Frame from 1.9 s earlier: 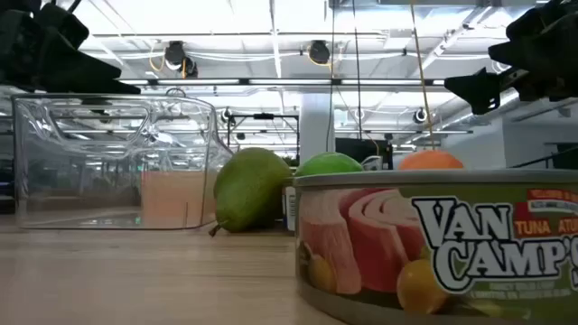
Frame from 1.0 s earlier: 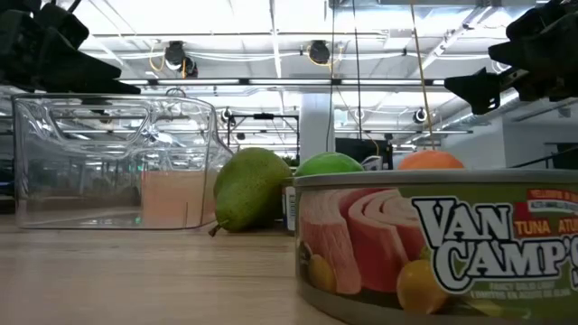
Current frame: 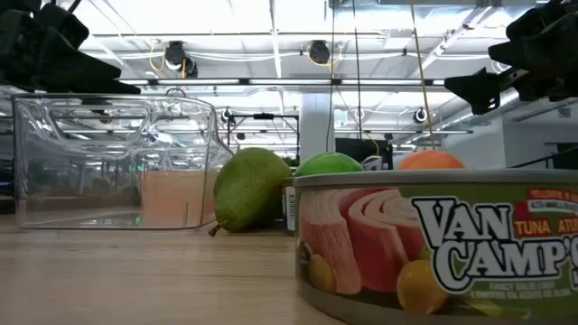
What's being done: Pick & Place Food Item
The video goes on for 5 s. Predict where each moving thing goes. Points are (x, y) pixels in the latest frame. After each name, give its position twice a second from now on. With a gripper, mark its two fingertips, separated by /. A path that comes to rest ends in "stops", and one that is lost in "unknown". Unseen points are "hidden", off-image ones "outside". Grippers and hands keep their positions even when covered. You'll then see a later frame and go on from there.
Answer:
robot's right gripper: (488, 81)/(449, 106) (488, 81)/(449, 106) (488, 81)/(449, 106) (488, 82)/(448, 105) (491, 40)/(449, 69) outside/(464, 7) outside/(453, 26) outside outside/(571, 46) outside outside

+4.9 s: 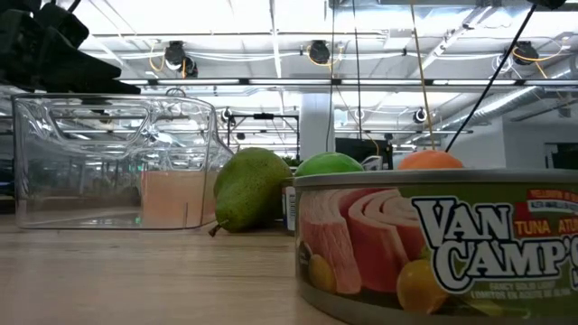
red plastic bottle: hidden hidden hidden hidden (535, 79) (435, 57) (336, 35) (323, 56) (310, 78) (303, 89) (305, 84)
robot's left gripper: (141, 93)/(120, 75) (141, 93)/(120, 75) (141, 93)/(120, 75) (141, 93)/(120, 75) (141, 93)/(120, 75) (144, 82)/(125, 74) (148, 51)/(135, 19) (177, 41)/(170, 13) (264, 66)/(261, 57) (304, 85)/(303, 81) (306, 57)/(305, 49)
robot's right gripper: outside outside outside outside outside outside/(451, 21) (385, 18)/(384, 35) (353, 53)/(355, 65) (331, 41)/(329, 55) (328, 35)/(325, 48) (328, 34)/(325, 47)

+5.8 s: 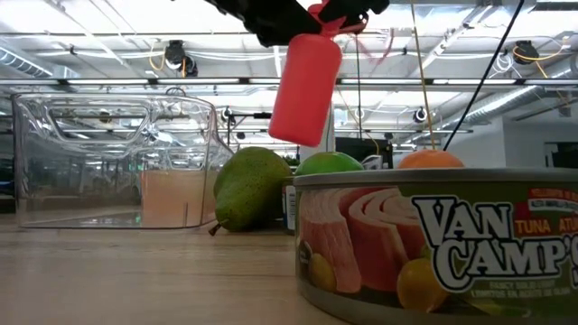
red plastic bottle: (309, 78) (321, 71) (353, 57) (370, 41) (355, 39) (324, 26) (305, 10) (305, 9) (309, 13) (302, 12) (264, 22)
robot's left gripper: (318, 42)/(318, 30) (321, 34)/(322, 24) (324, 30)/(323, 25) (323, 31)/(323, 22) (311, 35)/(311, 12) (275, 8)/outside (281, 36)/(281, 16) (287, 18)/(289, 2) (304, 22)/(308, 7) (302, 13)/(304, 4) (260, 21)/(262, 16)
robot's right gripper: (315, 21)/(313, 34) (312, 12)/(309, 26) (309, 8)/(307, 23) (307, 9)/(305, 22) outside/(296, 11) outside outside outside outside outside outside

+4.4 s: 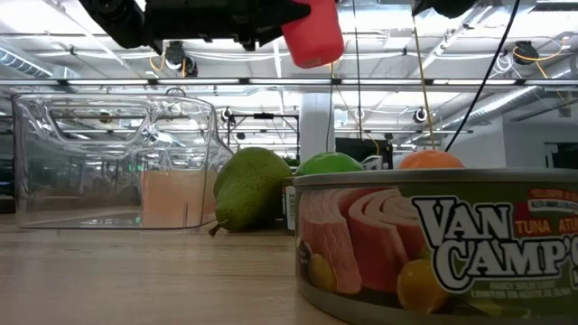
red plastic bottle: (309, 13) (275, 8) (218, 79) (217, 105) (217, 131) (222, 129) (229, 89) (224, 53) (227, 45) (228, 35) (230, 31)
robot's left gripper: (304, 16)/(306, 6) (269, 10)/(270, 3) (213, 86)/(219, 83) (213, 118)/(218, 116) (215, 132)/(219, 131) (219, 135)/(222, 134) (227, 96)/(227, 90) (223, 65)/(219, 57) (220, 48)/(216, 40) (221, 47)/(216, 40) (210, 27)/(199, 15)
robot's right gripper: outside outside outside (278, 25)/(289, 39) (250, 64)/(261, 76) (250, 74)/(261, 86) (240, 61)/(248, 75) (229, 46)/(235, 63) (224, 56)/(234, 70) (212, 22)/(220, 39) (219, 36)/(224, 45)

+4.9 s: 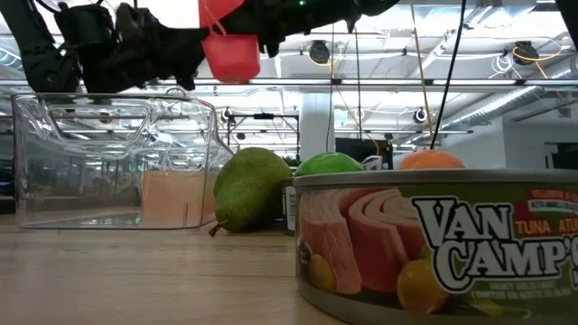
red plastic bottle: (228, 26) (237, 51) (244, 72) (245, 75) (245, 77) (245, 79) (247, 75) (254, 59) (258, 50) (244, 66) (225, 99)
robot's left gripper: (216, 40)/(208, 29) (202, 15)/(194, 4) (217, 46)/(208, 30) (228, 20)/outside (236, 56)/(223, 45) (236, 46)/(225, 31) (235, 43)/(230, 33) (223, 38)/(220, 29) (227, 32)/(224, 22) (225, 35)/(222, 25) (207, 71)/(211, 69)
robot's right gripper: (217, 32)/(222, 42) (228, 60)/(233, 67) (235, 87)/(239, 94) (233, 90)/(237, 95) (233, 90)/(237, 95) (233, 89)/(237, 95) (233, 89)/(237, 95) (254, 59)/(257, 68) (261, 37)/(265, 49) (263, 21)/(269, 42) outside/(308, 12)

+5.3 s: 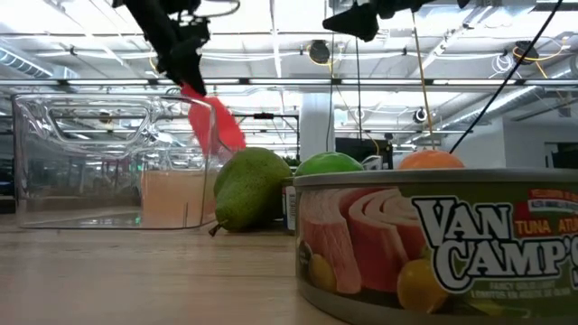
red plastic bottle: (213, 124) (201, 145) (193, 169) stops
robot's left gripper: (199, 96)/(205, 95) (199, 116)/(204, 114) (194, 139)/(199, 140) (196, 139)/(201, 140) (194, 139)/(202, 140) (196, 109)/(205, 111) (200, 46)/(205, 31) (194, 37)/(194, 15) (207, 37)/(204, 8) (209, 43)/(207, 12) (209, 43)/(207, 12)
robot's right gripper: outside/(323, 21) (327, 3)/(326, 31) (327, 3)/(326, 31) (327, 3)/(326, 31) (328, 4)/(326, 32) (329, 3)/(328, 31) outside/(386, 6) outside outside outside outside

